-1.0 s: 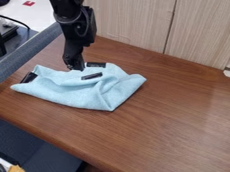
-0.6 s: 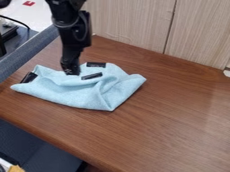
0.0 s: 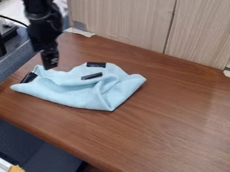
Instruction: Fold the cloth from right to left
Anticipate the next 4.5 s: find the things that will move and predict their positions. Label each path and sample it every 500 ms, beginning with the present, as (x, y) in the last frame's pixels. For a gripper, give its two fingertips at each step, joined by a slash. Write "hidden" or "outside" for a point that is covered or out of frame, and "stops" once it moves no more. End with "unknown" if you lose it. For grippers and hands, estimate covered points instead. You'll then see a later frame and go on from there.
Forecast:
light blue cloth: (86, 86) (86, 86) (86, 86) (84, 85) (84, 84) (83, 83) (91, 79) (108, 78) (122, 88) (123, 89)
black robot gripper: (51, 69)/(38, 51) (40, 73)/(23, 61) (38, 82)/(21, 74) (39, 83)/(26, 77) (37, 82)/(32, 77) (36, 79)/(31, 74) (53, 65)/(48, 61) (86, 67)/(81, 64) (121, 98)/(112, 91) (123, 110)/(115, 103)

